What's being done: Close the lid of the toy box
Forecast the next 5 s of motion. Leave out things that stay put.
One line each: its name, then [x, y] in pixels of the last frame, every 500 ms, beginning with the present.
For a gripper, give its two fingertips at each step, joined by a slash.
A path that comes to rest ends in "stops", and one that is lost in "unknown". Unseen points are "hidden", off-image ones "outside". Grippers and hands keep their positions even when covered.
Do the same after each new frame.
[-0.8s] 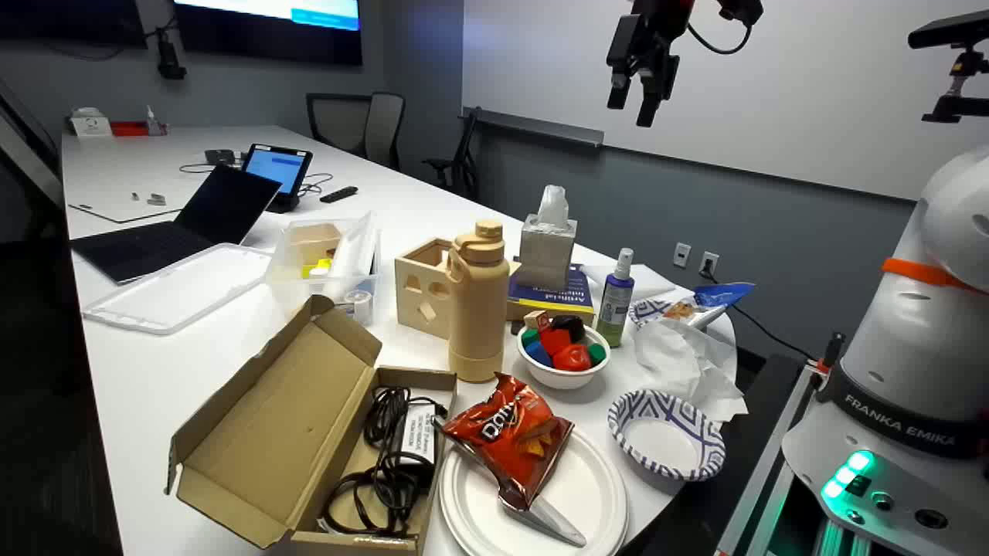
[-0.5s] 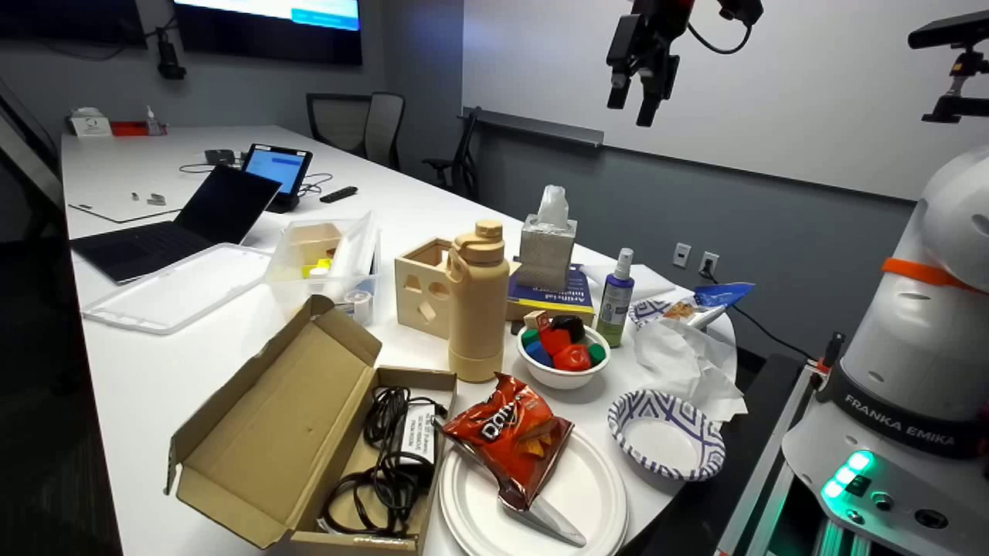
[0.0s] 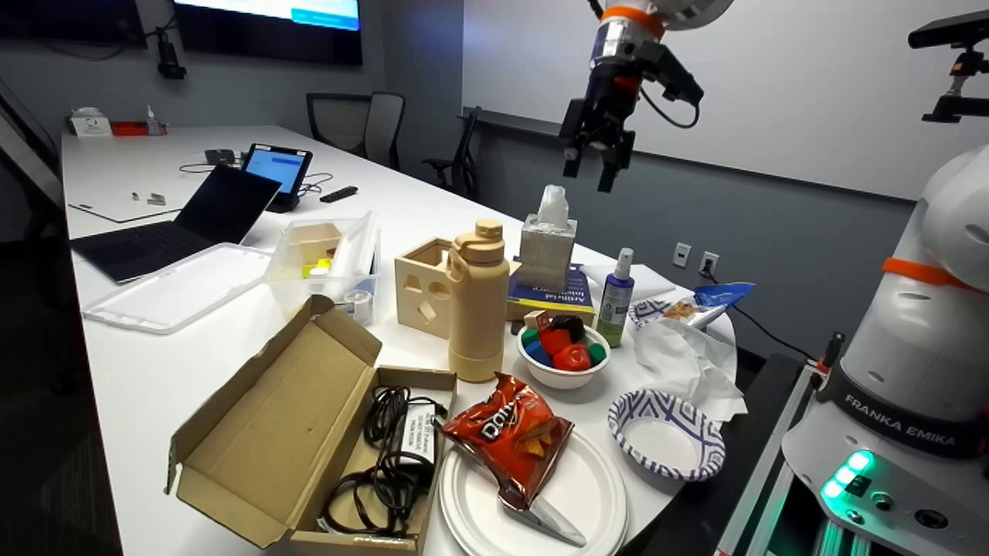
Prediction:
wooden toy box lid: [484, 264] [484, 264] [484, 264] [481, 264] [474, 264] [473, 264] [473, 264] [472, 264] [458, 261] [448, 259] [443, 259]
gripper: [603, 193]/[572, 180] [575, 245]/[542, 238] [556, 270]/[523, 268] [551, 275]/[517, 278] [553, 271]/[517, 275] [556, 267]/[519, 270] [561, 272]/[524, 275] [555, 277]/[517, 279] [543, 276]/[506, 278] [529, 279]/[493, 280] [520, 273]/[485, 275]

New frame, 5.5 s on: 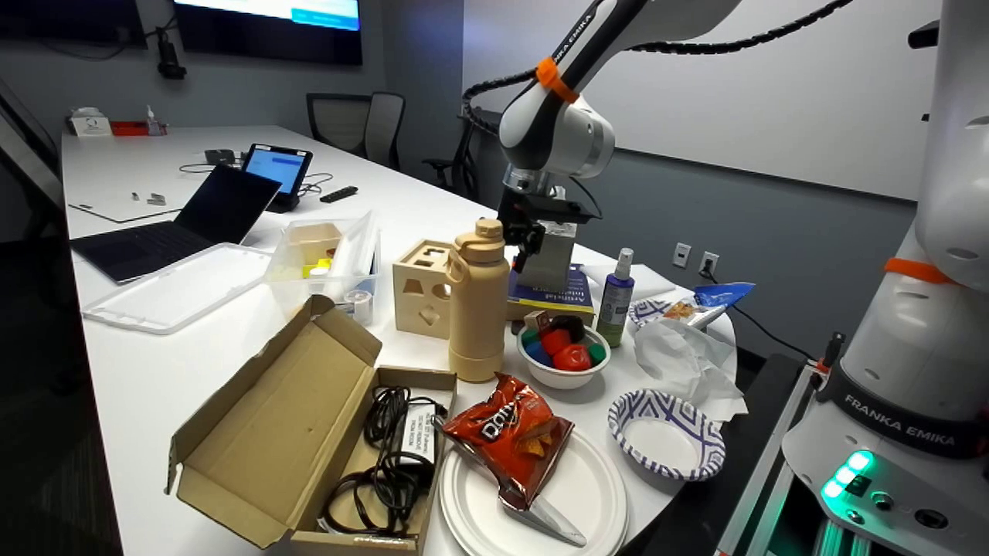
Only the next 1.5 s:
gripper: [516, 272]/[482, 273] [517, 260]/[483, 261] [510, 238]/[476, 237] [505, 233]/[471, 232]

